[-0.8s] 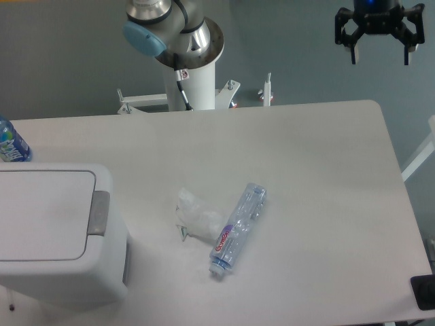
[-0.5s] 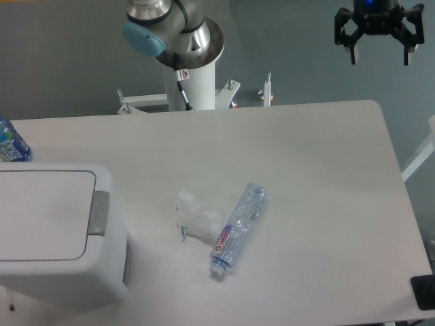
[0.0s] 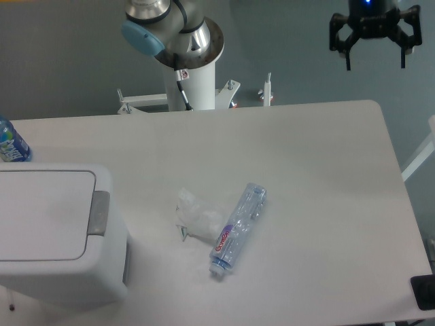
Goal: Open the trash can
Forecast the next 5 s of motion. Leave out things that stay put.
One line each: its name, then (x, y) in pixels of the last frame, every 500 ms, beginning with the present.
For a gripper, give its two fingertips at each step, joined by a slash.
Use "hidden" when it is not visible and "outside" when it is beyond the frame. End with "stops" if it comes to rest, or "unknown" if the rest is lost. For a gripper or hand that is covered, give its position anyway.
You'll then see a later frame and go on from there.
gripper: (401, 63)/(350, 66) (365, 87)/(313, 96) (293, 123)/(242, 133) (230, 174)/(178, 176) (204, 193)/(151, 194) (180, 209)/(127, 208) (165, 218)/(111, 216) (159, 224)/(105, 222) (159, 224)/(106, 222) (159, 223)/(105, 221) (232, 197)/(172, 201)

